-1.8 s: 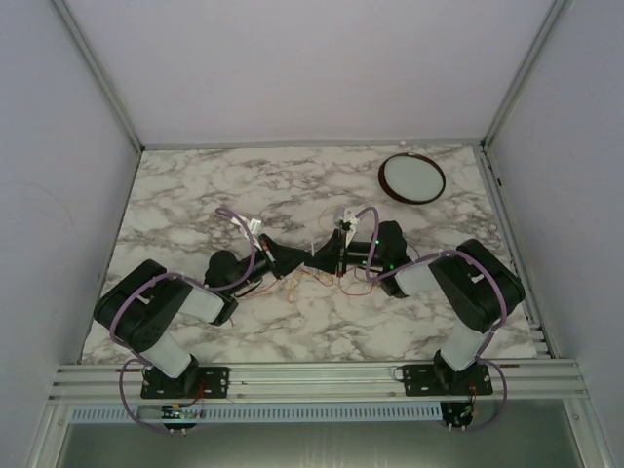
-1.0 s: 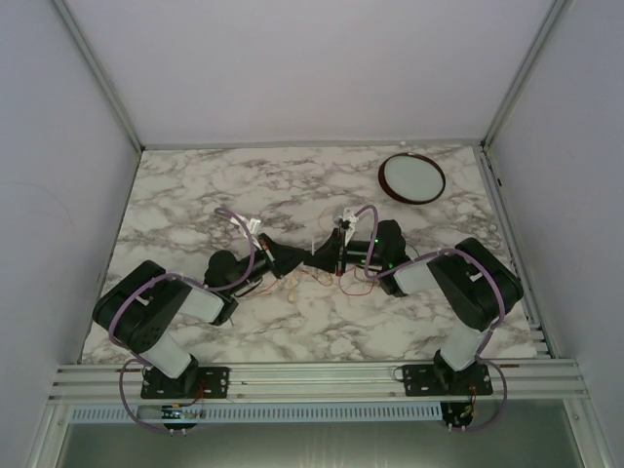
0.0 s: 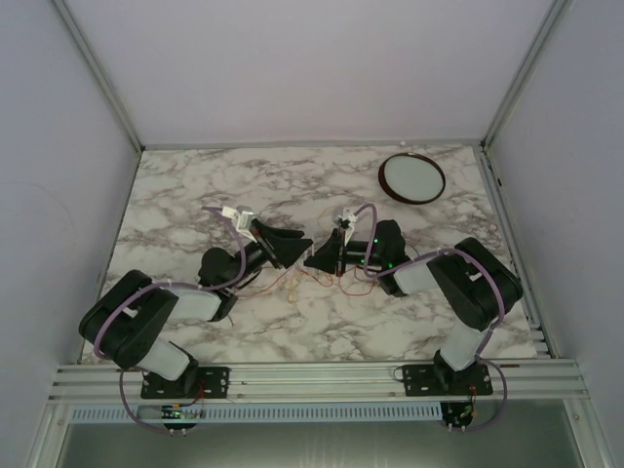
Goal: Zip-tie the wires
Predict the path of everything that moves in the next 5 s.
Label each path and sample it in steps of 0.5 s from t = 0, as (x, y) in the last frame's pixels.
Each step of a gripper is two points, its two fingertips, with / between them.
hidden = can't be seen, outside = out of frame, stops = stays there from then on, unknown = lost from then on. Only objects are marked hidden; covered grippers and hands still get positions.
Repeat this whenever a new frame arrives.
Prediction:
robot's left gripper: (304, 232)/(312, 239) (313, 234)/(317, 238) (322, 243)/(322, 243) (317, 244)/(317, 244) (314, 248)/(314, 248) (306, 241)/(312, 246) (284, 241)/(297, 249) (285, 259)/(296, 262) (293, 264)/(300, 265) (294, 257)/(299, 259) (301, 256)/(306, 257)

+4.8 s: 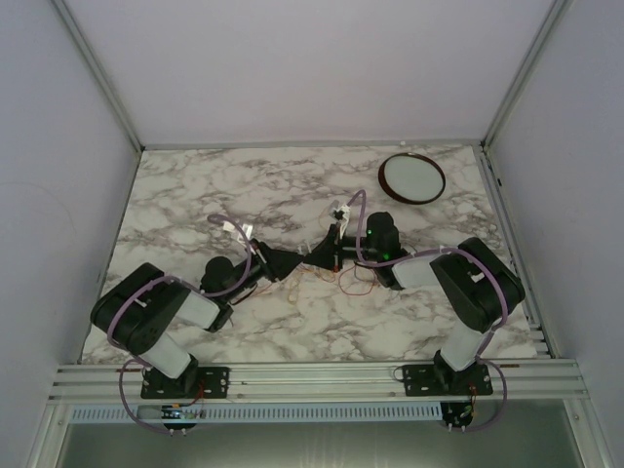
robot's left gripper: (299, 253)/(304, 255) (301, 256)/(306, 258) (301, 254)/(305, 255) (301, 253)/(304, 254) (301, 251)/(305, 252) (302, 248)/(305, 249) (305, 246)/(305, 246) (303, 244)/(304, 244) (303, 243)/(303, 243) (302, 240)/(304, 241) (298, 244)/(305, 246)

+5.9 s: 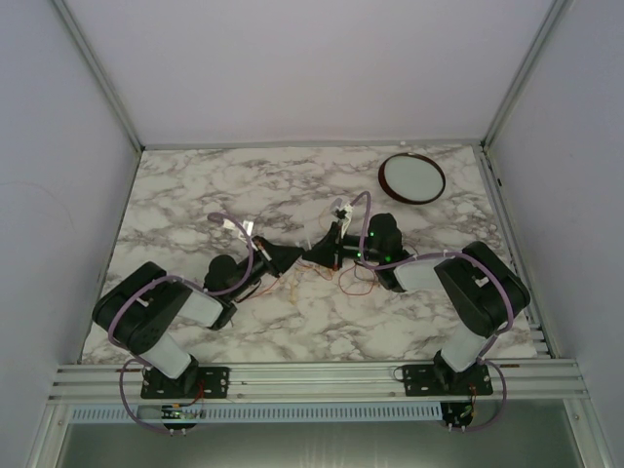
robot's left gripper: (303, 247)/(303, 247) (295, 248)/(295, 248) (294, 246)/(295, 246) (297, 247)/(297, 247) (301, 253)/(301, 253) (301, 257)/(301, 257) (302, 262)/(303, 262) (303, 262)/(303, 263) (304, 263)/(304, 263) (304, 263)/(305, 263) (309, 253)/(309, 254)
robot's right gripper: (301, 256)/(301, 256) (304, 262)/(304, 262) (300, 278)/(300, 277) (301, 276)/(301, 276) (300, 255)/(300, 255) (301, 248)/(301, 248) (299, 241)/(299, 240) (298, 239)/(298, 238) (297, 237)/(298, 236) (298, 235)/(298, 235) (299, 242)/(299, 242)

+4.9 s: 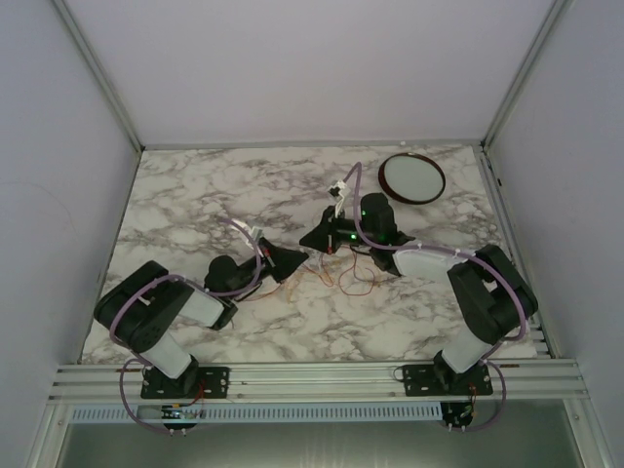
bundle of thin coloured wires: (317, 272) (315, 274) (312, 276) (309, 277) (300, 279) (292, 279) (292, 279) (293, 279) (295, 279) stops
white zip tie: (307, 254) (309, 251) (311, 248) (306, 247) (288, 246) (275, 245) (277, 248) (283, 251) (295, 257) (302, 265) (305, 275)
robot's left gripper: (308, 254)/(308, 254) (315, 253)/(315, 253) (313, 249)/(313, 249) (313, 250)/(313, 250) (285, 241)/(285, 241) (257, 212)/(258, 212) (275, 236)/(275, 237) (281, 238)/(281, 239) (295, 245)/(295, 245) (308, 249)/(308, 249) (310, 258)/(310, 258)
robot's right gripper: (299, 241)/(299, 241) (300, 234)/(300, 234) (301, 235)/(301, 235) (300, 234)/(300, 234) (300, 256)/(300, 256) (272, 254)/(272, 253) (272, 250)/(272, 250) (278, 235)/(279, 235) (305, 221)/(315, 208) (336, 246)/(351, 226) (322, 302)/(324, 281)

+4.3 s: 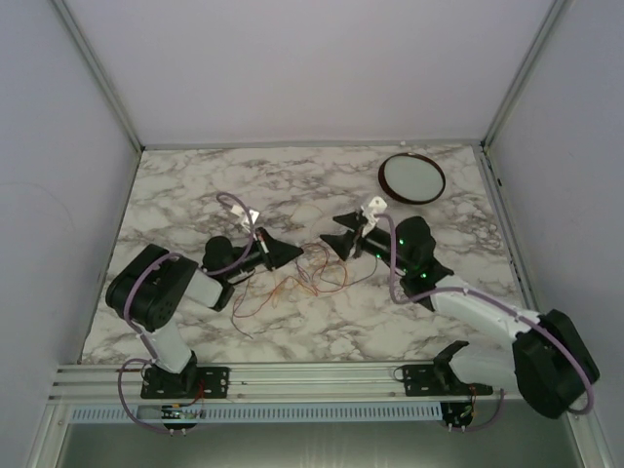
white zip tie: (301, 260) (304, 270) (306, 280) (306, 282) (306, 284) (305, 284) (304, 285) (303, 286) (303, 287) (304, 281) (303, 278)
robot's left gripper: (303, 249)/(303, 249) (309, 253)/(309, 253) (311, 265)/(311, 266) (312, 266)/(312, 267) (313, 266)/(313, 266) (313, 267)/(313, 267) (313, 267)/(313, 267) (313, 268)/(313, 268) (313, 268)/(313, 268) (313, 265)/(313, 265) (312, 253)/(312, 253)
robot's right gripper: (320, 234)/(332, 218) (331, 269)/(342, 243) (322, 309)/(321, 295) (314, 313)/(312, 302) (308, 315)/(305, 304) (302, 311)/(300, 302) (300, 311)/(298, 304) (297, 313)/(295, 308) (295, 311)/(295, 311) (285, 299)/(285, 298) (297, 293)/(297, 293)

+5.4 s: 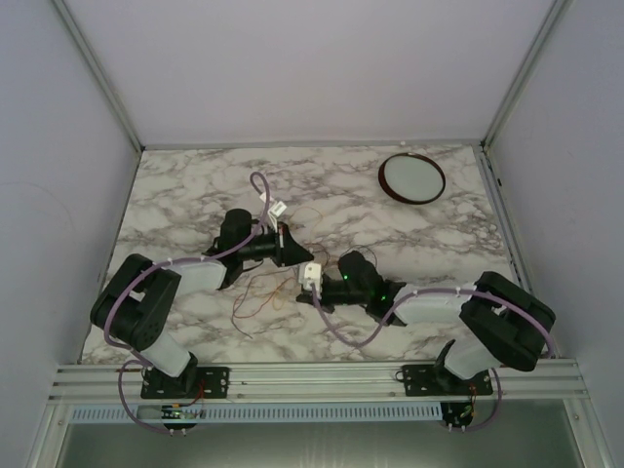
white zip tie: (301, 275) (303, 278) (304, 280) (304, 281) (305, 282) (306, 286) (305, 287) (303, 288) (302, 290) stops
robot's left gripper: (313, 255)/(313, 255) (312, 260)/(312, 260) (313, 260)/(313, 260) (313, 261)/(313, 261) (315, 262)/(315, 262) (315, 269)/(316, 269) stops
robot's right gripper: (295, 301)/(295, 300) (293, 307)/(293, 307) (290, 317)/(289, 313) (297, 320)/(295, 306) (313, 311)/(312, 295) (306, 311)/(305, 303) (301, 309)/(300, 302) (295, 312)/(294, 307) (291, 316)/(291, 313) (289, 320)/(288, 318) (287, 321)/(286, 319)

